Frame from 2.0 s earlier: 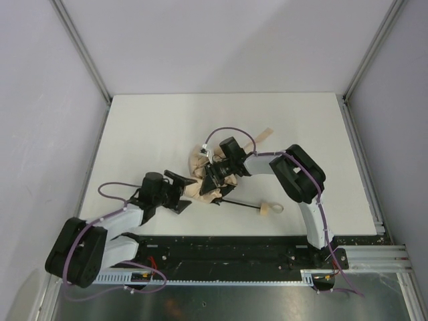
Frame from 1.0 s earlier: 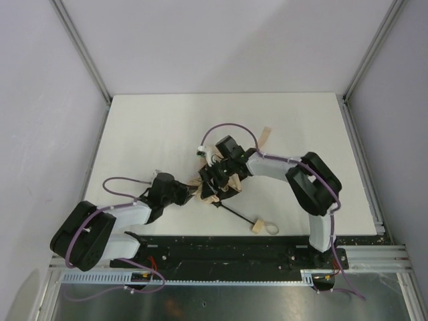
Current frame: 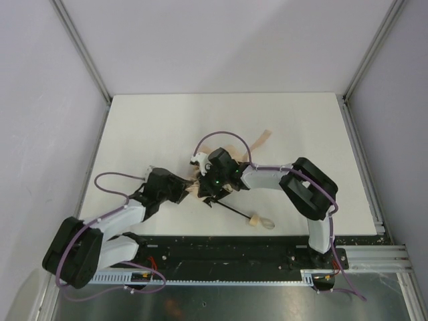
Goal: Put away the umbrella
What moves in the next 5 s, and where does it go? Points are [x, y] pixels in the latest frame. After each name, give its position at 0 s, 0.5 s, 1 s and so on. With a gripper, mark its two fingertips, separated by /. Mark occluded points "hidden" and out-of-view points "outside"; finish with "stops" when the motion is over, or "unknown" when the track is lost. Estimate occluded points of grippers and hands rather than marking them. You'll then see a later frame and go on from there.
robot's left gripper: [188, 191]/[192, 182] [190, 195]/[197, 176] [196, 207]/[202, 186] [198, 195]/[201, 186] [198, 193]/[199, 188] [196, 196]/[198, 191] [197, 196]/[198, 190] [189, 194]/[195, 182] [172, 180]/[178, 162] [187, 190]/[193, 170] [183, 187]/[188, 170]
robot's right gripper: [202, 196]/[202, 195] [204, 197]/[205, 196] [207, 197]/[207, 197] [206, 198]/[206, 198] [201, 199]/[210, 194] [197, 218]/[206, 196] [201, 198]/[205, 190] [199, 196]/[202, 191] [197, 193]/[199, 190] [196, 196]/[198, 194] [202, 191]/[205, 190]

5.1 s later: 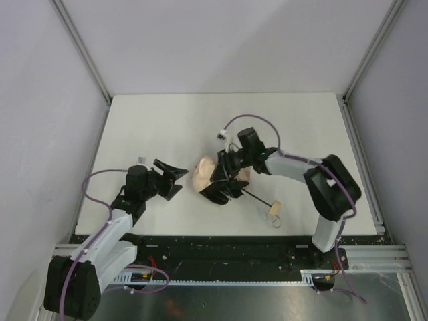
beige and black folding umbrella: [226, 181] [234, 173] [243, 165] [256, 149] [250, 156] [229, 185] [220, 187] stops
robot's left gripper: [181, 185]/[186, 170] [202, 175]/[210, 163] [223, 170]/[223, 169] [238, 168]/[243, 164] [196, 174]/[201, 170] [178, 186]/[186, 179] [176, 205]/[184, 188] [190, 218]/[197, 196] [197, 210]/[198, 188] [194, 205]/[194, 189] [194, 200]/[196, 183]
robot's right gripper: [211, 180]/[214, 178] [225, 168]/[228, 166] [228, 155]/[232, 153] [252, 136]/[257, 134] [241, 142]/[245, 136] [213, 201]/[212, 195] [205, 203]/[206, 198] [203, 202]/[204, 197] [203, 202]/[203, 197] [201, 202]/[201, 197] [199, 198]/[199, 193]

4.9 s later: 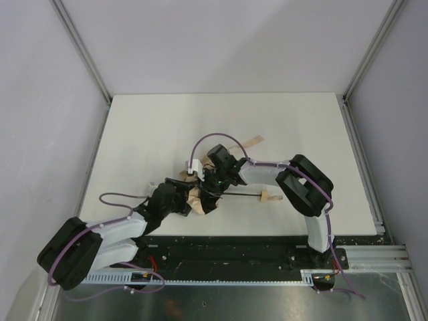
beige and black folding umbrella: [217, 185] [221, 186] [227, 191] [226, 189] [225, 186] [224, 184] [225, 183] [227, 183] [228, 185] [228, 186] [229, 189]
robot's left gripper: [193, 201]/[195, 183] [195, 190]/[195, 189] [202, 196]/[203, 193] [198, 194]/[199, 191] [198, 196]/[199, 193] [192, 192]/[196, 183] [184, 188]/[193, 170] [197, 198]/[204, 179] [199, 185]/[201, 180] [200, 187]/[202, 181] [200, 189]/[202, 183]
robot's right gripper: [199, 199]/[199, 194] [200, 196]/[200, 191] [208, 199]/[216, 180] [201, 211]/[207, 188] [197, 202]/[205, 185] [202, 193]/[203, 191] [203, 190]/[204, 189] [204, 190]/[205, 190] [205, 192]/[205, 193] [206, 190]/[216, 184] [205, 202]/[215, 182]

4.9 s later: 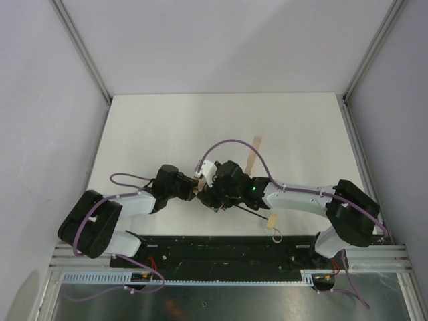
robot's left gripper: [200, 189]/[202, 183] [199, 192]/[201, 185] [191, 189]/[198, 174] [190, 186]/[198, 168] [196, 195]/[206, 177] [205, 185]/[207, 181] [203, 189]/[206, 183] [203, 192]/[205, 185] [198, 190]/[203, 180] [182, 177]/[191, 160] [192, 181]/[206, 173]
robot's right gripper: [205, 201]/[216, 181] [207, 200]/[210, 192] [202, 194]/[205, 189] [204, 192]/[206, 190] [204, 192]/[206, 190] [205, 194]/[206, 192] [207, 196]/[219, 182] [203, 200]/[211, 187] [203, 191]/[206, 185] [205, 188]/[207, 184] [209, 187]/[212, 185]

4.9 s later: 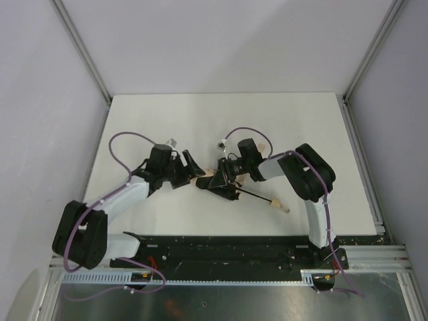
robot's left gripper: [190, 181]/[204, 173] [202, 189]/[212, 171] [209, 186]/[213, 177] [208, 185]/[211, 178] [206, 190]/[209, 182] [203, 189]/[207, 180] [191, 180]/[201, 162] [196, 196]/[204, 177] [184, 169]/[194, 162] [190, 168]/[200, 167] [195, 174]/[197, 174]
robot's right gripper: [209, 187]/[212, 185] [209, 186]/[212, 185] [208, 188]/[211, 186] [206, 191]/[215, 184] [207, 204]/[218, 188] [210, 191]/[213, 187] [203, 189]/[206, 186] [205, 191]/[207, 189] stops

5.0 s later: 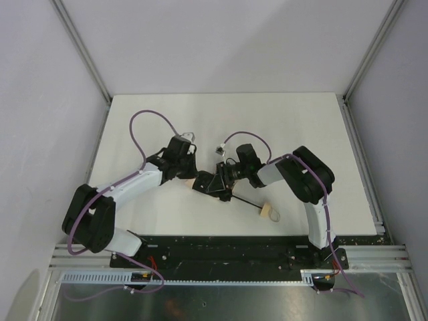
beige and black folding umbrella: [221, 187] [223, 186] [225, 182] [224, 182] [228, 176] [230, 171] [233, 162] [243, 150] [261, 137] [224, 180] [218, 185]
robot's left gripper: [197, 174]/[197, 174] [221, 190]/[221, 190] [190, 179]/[207, 172] [203, 196]/[204, 196] [197, 194]/[203, 192] [202, 164]/[216, 159] [209, 182]/[209, 182] [190, 173]/[200, 173] [184, 176]/[193, 175] [176, 188]/[181, 186] [169, 185]/[178, 176]
robot's right gripper: [207, 190]/[210, 188] [209, 185]/[211, 185] [212, 182]/[214, 182] [212, 181]/[214, 181] [216, 174]/[218, 175] [217, 169]/[219, 168] [218, 158]/[220, 157] [255, 129]/[260, 127] [253, 122]/[257, 116] [210, 186]/[210, 179] [198, 196]/[198, 190]

